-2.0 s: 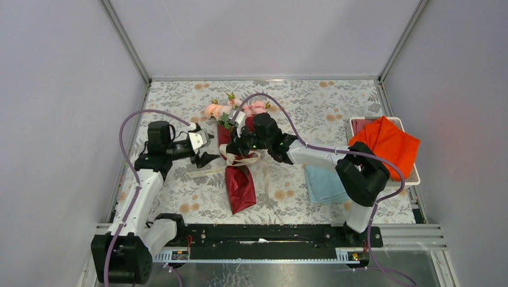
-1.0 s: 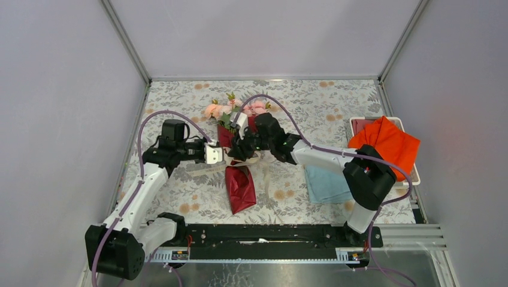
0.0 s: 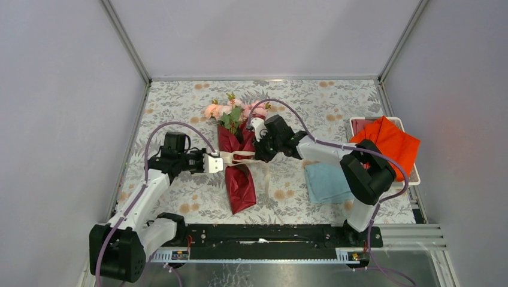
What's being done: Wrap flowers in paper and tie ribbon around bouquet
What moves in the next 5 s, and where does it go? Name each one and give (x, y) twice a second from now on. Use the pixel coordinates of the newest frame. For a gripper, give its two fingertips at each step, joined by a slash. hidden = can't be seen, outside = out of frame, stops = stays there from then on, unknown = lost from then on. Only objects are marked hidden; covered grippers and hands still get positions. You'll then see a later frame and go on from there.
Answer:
robot's right gripper: (256, 158)/(256, 158) (246, 167)/(249, 160) (252, 136)/(255, 131) (257, 148)/(258, 147) (248, 158)/(248, 157) (251, 163)/(252, 161) (246, 166)/(246, 161) (240, 162)/(242, 156) (240, 165)/(241, 158) (242, 158)/(242, 158) (254, 149)/(254, 149)

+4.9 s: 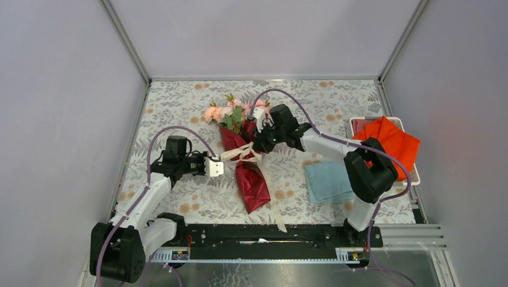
robot's left gripper: (216, 162)/(216, 162) (215, 163)/(215, 163) (215, 163)/(215, 163) (200, 166)/(200, 166) (194, 167)/(194, 167) (193, 159)/(193, 172) (235, 170)/(229, 188) (237, 172)/(237, 173) (228, 176)/(228, 176) (219, 183)/(219, 183) (215, 188)/(215, 188)
robot's right gripper: (253, 149)/(253, 149) (255, 150)/(257, 149) (258, 150)/(258, 150) (279, 160)/(279, 160) (282, 167)/(282, 167) (280, 166)/(280, 166) (277, 165)/(277, 165) (277, 165)/(277, 165) (269, 163)/(279, 157) (263, 166)/(268, 154) (264, 171)/(267, 159)

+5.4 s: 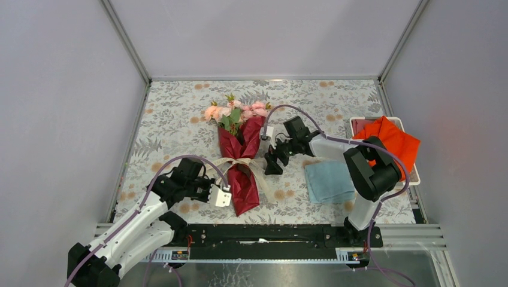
pink bouquet in red paper: (240, 148) (240, 148) (240, 148) (240, 148) (240, 148) (240, 147) (240, 144) (244, 138) stops
cream ribbon: (245, 170) (245, 170) (245, 170) (245, 170) (245, 170) (244, 167) (241, 162) (240, 158) (241, 158) (238, 154) (240, 150)
robot's left gripper: (214, 190)/(214, 190) (214, 191)/(214, 191) (213, 191)/(213, 191) (208, 193)/(206, 200) (199, 159)/(201, 181) (206, 172)/(206, 172) (211, 126)/(211, 126) (216, 116)/(216, 116) (215, 119)/(215, 119) (215, 138)/(215, 138) (213, 151)/(213, 151)
robot's right gripper: (265, 174)/(268, 160) (264, 173)/(268, 158) (265, 176)/(267, 161) (266, 168)/(266, 168) (265, 168)/(265, 168) (265, 169)/(265, 169) (266, 188)/(266, 188) (264, 192)/(264, 192) (263, 193)/(263, 193) (264, 176)/(264, 176) (257, 136)/(257, 136)

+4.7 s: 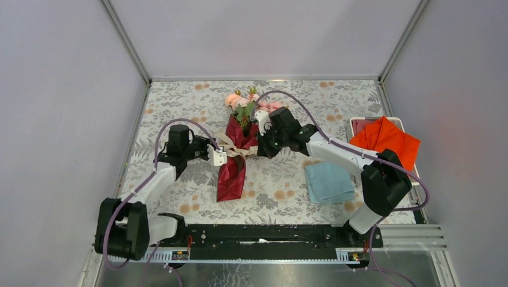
cream ribbon: (236, 150) (244, 149) (247, 151) (246, 153) (244, 152) (247, 151) (249, 150) (243, 153) (235, 157) stops
robot's left gripper: (216, 140)/(216, 140) (207, 164)/(207, 164) (199, 170)/(199, 170) (199, 165)/(199, 168) (207, 142)/(204, 159) (234, 160)/(229, 170) (235, 161)/(232, 165) (227, 165)/(227, 165) (205, 186)/(205, 186) (190, 195)/(190, 195) (191, 189)/(186, 200)
robot's right gripper: (258, 154)/(258, 154) (269, 126)/(269, 126) (282, 134)/(282, 134) (284, 142)/(284, 142) (279, 144)/(279, 144) (278, 144)/(278, 144) (277, 143)/(277, 143) (272, 150)/(282, 143) (266, 165)/(275, 152) (264, 164)/(272, 149) (254, 171)/(261, 155)

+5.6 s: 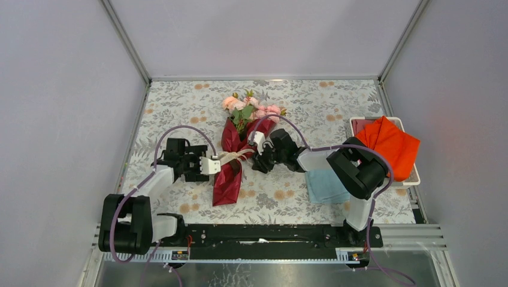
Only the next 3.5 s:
cream ribbon: (233, 157) (234, 157) (236, 156) (237, 156) (237, 157) (238, 157) (246, 157) (237, 160)
robot's left gripper: (201, 153)/(202, 172) (197, 164)/(197, 164) (191, 169)/(191, 169) (187, 167)/(187, 167) (191, 161)/(185, 176) (207, 173)/(205, 183) (236, 181)/(232, 192) (177, 138)/(200, 146)
robot's right gripper: (252, 168)/(255, 163) (255, 162)/(255, 162) (262, 149)/(262, 149) (265, 157)/(265, 157) (266, 162)/(277, 150) (279, 143)/(294, 131) (288, 140)/(306, 130) (319, 142)/(341, 144)

